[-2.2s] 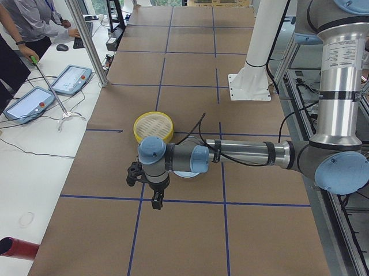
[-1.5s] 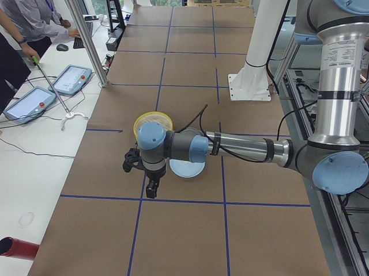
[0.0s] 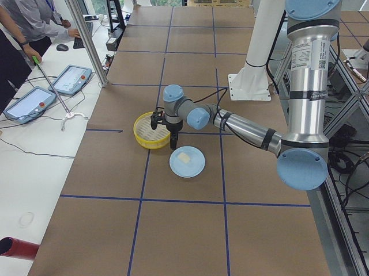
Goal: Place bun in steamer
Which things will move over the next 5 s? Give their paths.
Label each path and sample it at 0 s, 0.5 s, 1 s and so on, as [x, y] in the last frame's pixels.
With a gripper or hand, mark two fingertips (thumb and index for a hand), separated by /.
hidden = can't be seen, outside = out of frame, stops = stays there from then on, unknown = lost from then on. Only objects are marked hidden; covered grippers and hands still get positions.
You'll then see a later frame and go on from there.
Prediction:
grey-shirted person's right hand: [76, 31]/[81, 34] [76, 31]/[81, 34] [76, 31]/[81, 34] [76, 31]/[81, 34] [76, 31]/[81, 34] [76, 31]/[81, 34] [75, 31]/[80, 34] [72, 31]/[79, 34] [69, 34]/[75, 37] [66, 36]/[71, 39] [71, 31]/[76, 34]
robot's left gripper: [174, 150]/[176, 136] [179, 156]/[180, 142] [180, 164]/[181, 151] [180, 165]/[182, 152] [181, 166]/[183, 153] [181, 166]/[184, 153] [181, 165]/[184, 153] [183, 165]/[185, 153] [184, 164]/[186, 154] [184, 162]/[186, 156] [185, 160]/[185, 157]

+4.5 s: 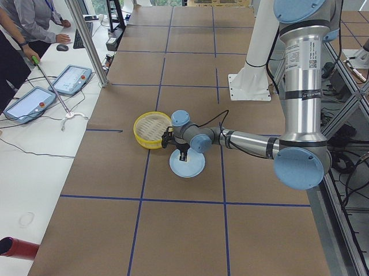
pale cream bun: [184, 158] [185, 155] [181, 149] [171, 133] [162, 117] [157, 108] [158, 115] [157, 121] [155, 125] stops
grey-shirted person's right hand: [66, 36]/[71, 40] [71, 31]/[76, 34] [73, 27]/[79, 30] [74, 27]/[79, 30] [74, 26]/[80, 29] [74, 25]/[80, 28] [73, 25]/[79, 28] [73, 26]/[79, 28] [74, 26]/[80, 29] [73, 28]/[80, 31] [73, 29]/[80, 33]
grey-shirted person's left hand: [65, 25]/[69, 26] [68, 25]/[73, 26] [70, 24]/[75, 25] [70, 23]/[74, 24] [69, 23]/[74, 23] [70, 22]/[75, 22] stops
robot's left gripper: [184, 163]/[186, 156] [185, 160]/[185, 157] [187, 153]/[187, 150] [177, 143]/[178, 140] [161, 118]/[162, 115] [159, 108]/[160, 105] [161, 118]/[162, 115] [158, 126]/[159, 123] [157, 129]/[157, 126] [152, 128]/[155, 116] [146, 121]/[149, 108]

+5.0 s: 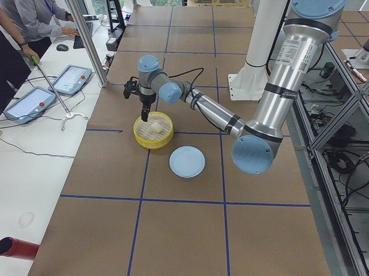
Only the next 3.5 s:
grey-shirted person's right hand: [73, 29]/[80, 33] [68, 34]/[74, 37] [64, 38]/[69, 41] [59, 43]/[63, 45] stops
robot's left gripper: [145, 122]/[149, 108] [140, 150]/[146, 134] [155, 188]/[161, 169] [162, 201]/[166, 181] stops

